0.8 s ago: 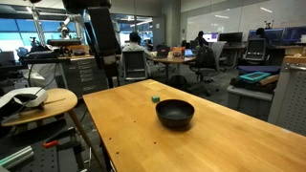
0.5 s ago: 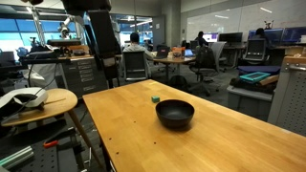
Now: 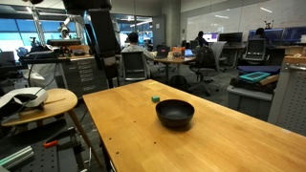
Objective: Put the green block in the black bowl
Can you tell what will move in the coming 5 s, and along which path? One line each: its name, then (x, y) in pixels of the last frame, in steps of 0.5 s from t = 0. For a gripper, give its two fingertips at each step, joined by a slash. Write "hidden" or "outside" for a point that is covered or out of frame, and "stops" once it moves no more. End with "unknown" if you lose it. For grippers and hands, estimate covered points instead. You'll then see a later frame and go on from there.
green block: (155, 99) (155, 99) (155, 99) (155, 99) (155, 99) (155, 99) (155, 99) (155, 99) (156, 99) (157, 100) (164, 96)
gripper: (113, 78)/(104, 71) (118, 77)/(108, 72) (123, 85)/(116, 81) (127, 91)/(123, 87) (137, 92)/(132, 87) (147, 96)/(143, 91) (153, 99)/(148, 94) (158, 100)/(153, 95) (159, 102)/(156, 99) (159, 102)/(157, 100) (167, 99)/(164, 97)

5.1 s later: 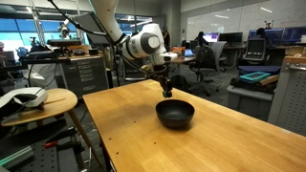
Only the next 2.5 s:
green block: (167, 94) (174, 96) (172, 110) (173, 117) stops
gripper: (170, 97)/(167, 95) (177, 99)/(174, 97) (176, 114)/(173, 111) (176, 116)/(172, 111) (183, 100)/(175, 94) (187, 88)/(175, 84)

